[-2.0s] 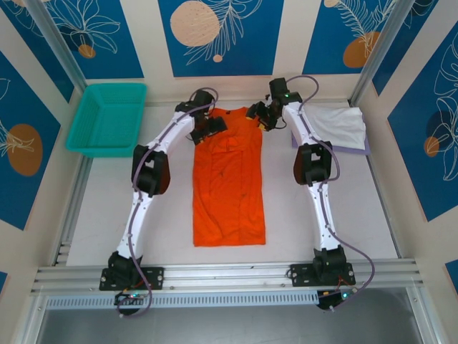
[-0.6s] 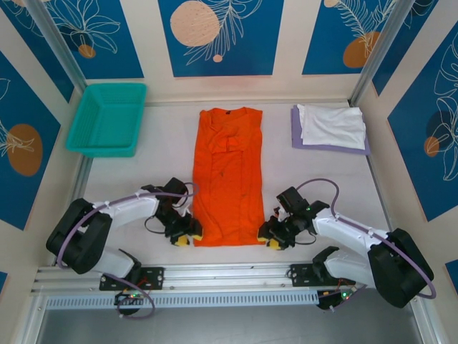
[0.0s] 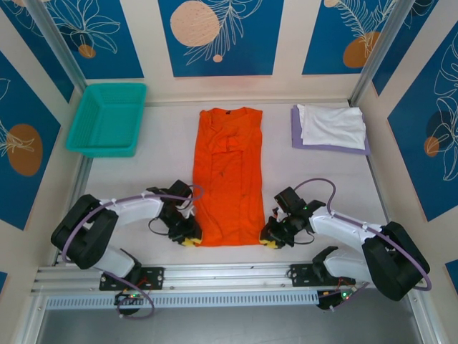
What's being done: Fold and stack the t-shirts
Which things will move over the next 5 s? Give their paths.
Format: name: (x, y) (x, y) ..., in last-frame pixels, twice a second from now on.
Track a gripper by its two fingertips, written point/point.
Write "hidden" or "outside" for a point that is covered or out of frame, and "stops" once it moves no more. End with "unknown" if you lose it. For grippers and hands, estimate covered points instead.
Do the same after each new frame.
orange t-shirt: (228, 178) (229, 183) (228, 181) (227, 165) (227, 159) (227, 158) (226, 160) (224, 163) (214, 172) (210, 176) (210, 176)
robot's left gripper: (195, 244)/(200, 242) (196, 249)/(196, 249) (196, 236)/(196, 236) (202, 177)/(202, 177) (196, 166)/(196, 166) (190, 153)/(199, 147) (204, 173)/(212, 170) (195, 205)/(203, 204) (176, 218)/(193, 213) (168, 227)/(183, 218) (174, 226)/(182, 220)
robot's right gripper: (261, 241)/(265, 243) (268, 248)/(268, 248) (266, 235)/(266, 235) (262, 180)/(262, 180) (256, 160)/(256, 161) (258, 151)/(266, 160) (243, 180)/(248, 184) (250, 200)/(255, 205) (253, 214)/(262, 222) (245, 218)/(258, 223) (242, 213)/(252, 216)

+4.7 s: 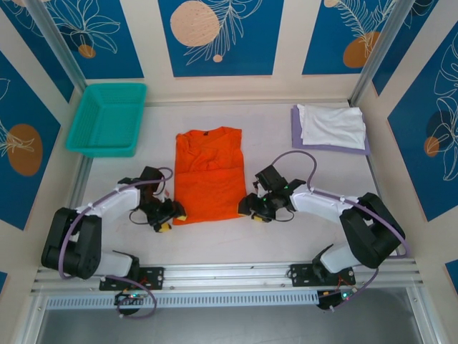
orange t-shirt: (210, 176) (210, 175) (212, 179) (224, 193) (228, 183) (226, 176) (227, 170) (228, 168) (223, 174) (215, 182) (207, 190)
robot's left gripper: (171, 227)/(183, 219) (176, 224)/(180, 222) (178, 221)/(178, 221) (187, 235)/(187, 235) (197, 187)/(197, 187) (201, 149)/(201, 149) (188, 135)/(200, 124) (207, 163)/(217, 158) (200, 194)/(210, 192) (183, 202)/(197, 198) (182, 177)/(188, 175)
robot's right gripper: (241, 212)/(253, 216) (245, 214)/(251, 216) (248, 216)/(249, 217) (258, 238)/(258, 238) (256, 210)/(257, 211) (257, 162)/(257, 162) (264, 143)/(273, 155) (242, 171)/(247, 176) (243, 196)/(248, 200) (242, 196)/(248, 200) (217, 161)/(222, 163)

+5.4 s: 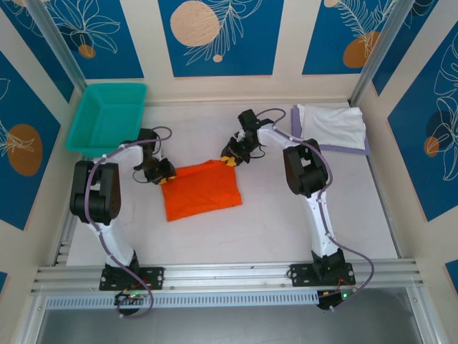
orange t-shirt: (200, 190) (200, 190) (200, 190) (199, 189) (220, 170) (255, 140) (291, 115) (305, 107) (313, 100) (320, 111) (326, 122)
robot's left gripper: (167, 181)/(173, 178) (159, 171)/(177, 161) (155, 200)/(175, 189) (160, 218)/(179, 209) (159, 212)/(179, 203) (159, 214)/(179, 204) (159, 216)/(179, 206) (158, 220)/(178, 209) (157, 223)/(177, 211) (156, 224)/(177, 213) (154, 229)/(177, 217)
robot's right gripper: (223, 160)/(227, 163) (224, 149)/(239, 161) (218, 182)/(237, 185) (218, 186)/(228, 185) (236, 175)/(237, 175) (276, 131)/(277, 131) (299, 98)/(300, 98) (316, 88)/(317, 88) (326, 84)/(326, 84) (334, 95)/(335, 95) (339, 103)/(356, 106)

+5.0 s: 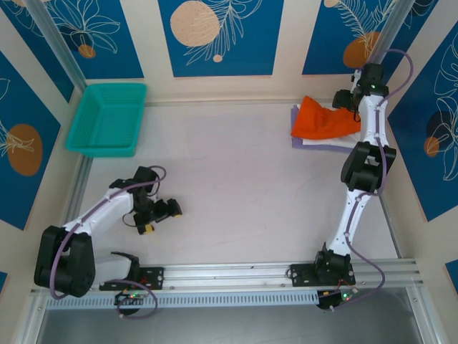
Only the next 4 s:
robot's left gripper: (154, 229)/(177, 217) (155, 224)/(178, 213) (123, 181)/(150, 171) (100, 196)/(129, 188) (111, 195)/(138, 191) (122, 171)/(147, 168) (126, 171)/(151, 169) (137, 163)/(161, 164) (137, 163)/(161, 165)
robot's right gripper: (339, 103)/(357, 106) (343, 111)/(367, 123) (313, 127)/(336, 140) (296, 174)/(322, 176) (295, 178)/(319, 181) (289, 156)/(312, 156) (283, 169)/(306, 166) (291, 156)/(314, 155) (291, 157)/(315, 157)

